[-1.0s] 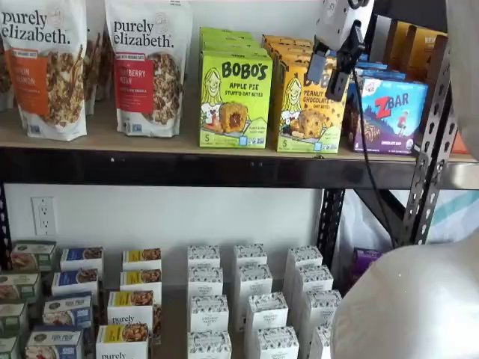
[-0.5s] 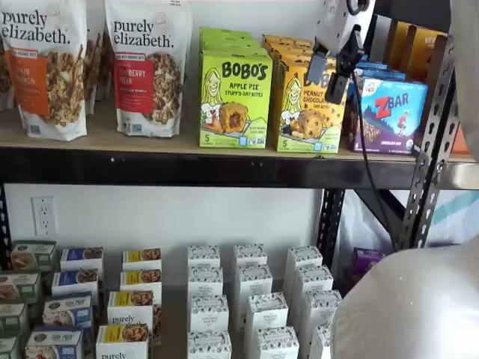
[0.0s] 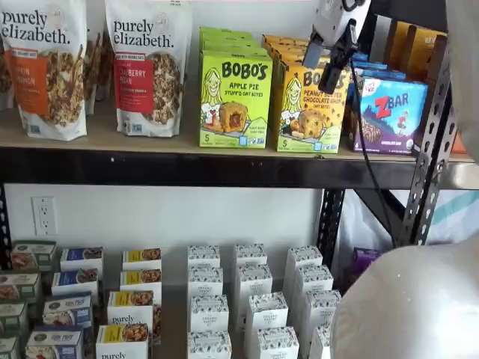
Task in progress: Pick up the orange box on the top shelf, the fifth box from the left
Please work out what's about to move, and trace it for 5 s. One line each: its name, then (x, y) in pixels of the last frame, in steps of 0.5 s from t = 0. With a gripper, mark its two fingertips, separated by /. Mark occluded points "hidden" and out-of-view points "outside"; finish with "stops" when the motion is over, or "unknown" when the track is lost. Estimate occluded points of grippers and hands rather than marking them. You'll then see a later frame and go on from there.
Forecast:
robot gripper: (326, 92)/(310, 67) (324, 79)/(310, 54) (324, 75)/(312, 49) (325, 80)/(312, 54) (326, 91)/(313, 65) (328, 98)/(314, 72) (330, 101)/(316, 76) (329, 102)/(316, 79) (328, 101)/(316, 81) stops

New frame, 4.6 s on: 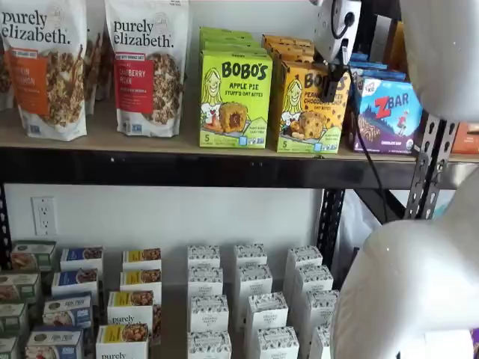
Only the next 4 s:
orange Bobo's peanut butter chocolate chip box: (310, 106) (310, 107) (311, 107) (311, 107) (311, 106) (312, 103) (319, 97) (329, 102) (338, 115)
robot gripper: (326, 101)/(317, 83) (325, 100)/(317, 84) (324, 99)/(317, 85) (324, 99)/(317, 85) (324, 98)/(317, 84) (326, 94)/(319, 80) (333, 87)/(325, 73) (345, 92)/(336, 77) (356, 105)/(345, 87)

